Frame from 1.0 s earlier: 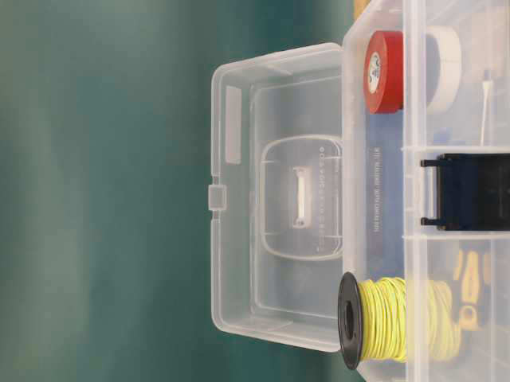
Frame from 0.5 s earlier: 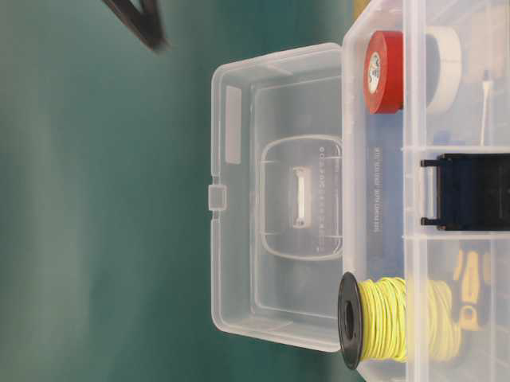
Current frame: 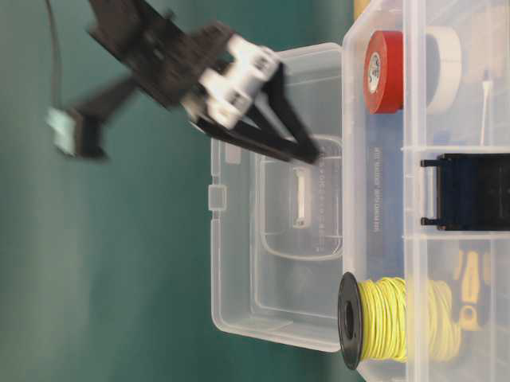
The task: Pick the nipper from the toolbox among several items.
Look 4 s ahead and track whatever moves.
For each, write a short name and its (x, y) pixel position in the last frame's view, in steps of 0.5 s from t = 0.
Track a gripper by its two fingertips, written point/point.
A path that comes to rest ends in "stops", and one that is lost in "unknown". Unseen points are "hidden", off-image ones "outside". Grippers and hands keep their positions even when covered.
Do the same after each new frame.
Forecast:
black robot gripper: (314, 162)/(320, 158) (439, 184)/(435, 178) (462, 211)/(450, 203) (445, 192)/(437, 189) (268, 185)/(261, 180) outside outside outside (293, 137)/(269, 158)

